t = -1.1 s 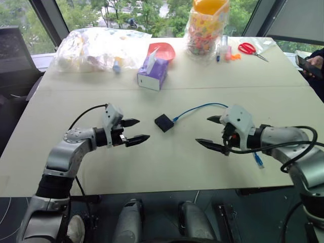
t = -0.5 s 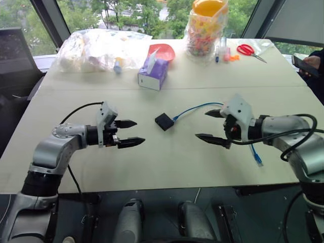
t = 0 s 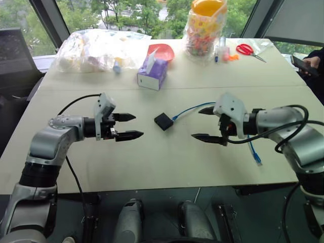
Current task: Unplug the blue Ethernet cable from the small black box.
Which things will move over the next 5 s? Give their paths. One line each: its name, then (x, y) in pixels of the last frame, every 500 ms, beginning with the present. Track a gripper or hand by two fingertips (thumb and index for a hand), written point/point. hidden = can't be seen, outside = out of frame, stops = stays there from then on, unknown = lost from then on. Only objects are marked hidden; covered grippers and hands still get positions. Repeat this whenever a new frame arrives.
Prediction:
small black box: (164, 121) (164, 121) (162, 121) (157, 118) (154, 112) (154, 110) (155, 109) (152, 110) (148, 113) (144, 118) (145, 115)
blue Ethernet cable: (226, 119) (226, 119) (225, 119) (220, 117) (219, 117) (218, 119) (217, 121) (215, 123) (212, 126) (211, 131) (212, 131)
left gripper: (136, 117)/(144, 133) (135, 117)/(143, 133) (129, 121)/(139, 137) (127, 121)/(138, 137) (135, 111)/(145, 124) (142, 107)/(150, 118) (150, 103)/(154, 113) (151, 107)/(154, 114) (149, 114)/(152, 119) (146, 118)/(147, 124) (147, 114)/(148, 121)
right gripper: (198, 112)/(191, 135) (180, 101)/(179, 123) (173, 112)/(172, 126) (167, 117)/(166, 123) (164, 115)/(164, 118) (166, 114)/(166, 114) (168, 114)/(167, 110) (165, 119)/(166, 109) (161, 126)/(164, 110) (158, 128)/(163, 112) (156, 127)/(160, 117)
human hand: (303, 60)/(299, 70) (301, 60)/(298, 70) (300, 61)/(298, 71) (293, 61)/(293, 72) (296, 61)/(295, 72) (297, 61)/(296, 71) stops

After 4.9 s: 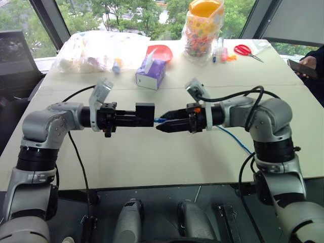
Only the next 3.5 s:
small black box: (145, 115) (145, 115) (146, 115) (142, 116) (138, 116) (146, 124) (161, 119) (163, 116)
blue Ethernet cable: (212, 131) (212, 131) (213, 132) (216, 132) (219, 133) (225, 114) (226, 120) (226, 120)
left gripper: (147, 114)/(148, 121) (147, 115)/(149, 121) (148, 115)/(149, 122) (144, 115)/(146, 122) (140, 115)/(141, 123) (148, 124)/(151, 130) (163, 120)/(166, 125) (163, 117)/(166, 121)
right gripper: (156, 128)/(160, 117) (156, 126)/(159, 118) (155, 125)/(158, 120) (160, 124)/(162, 120) (166, 124)/(168, 119) (181, 86)/(182, 83) (176, 99)/(179, 97) (190, 106)/(207, 96)

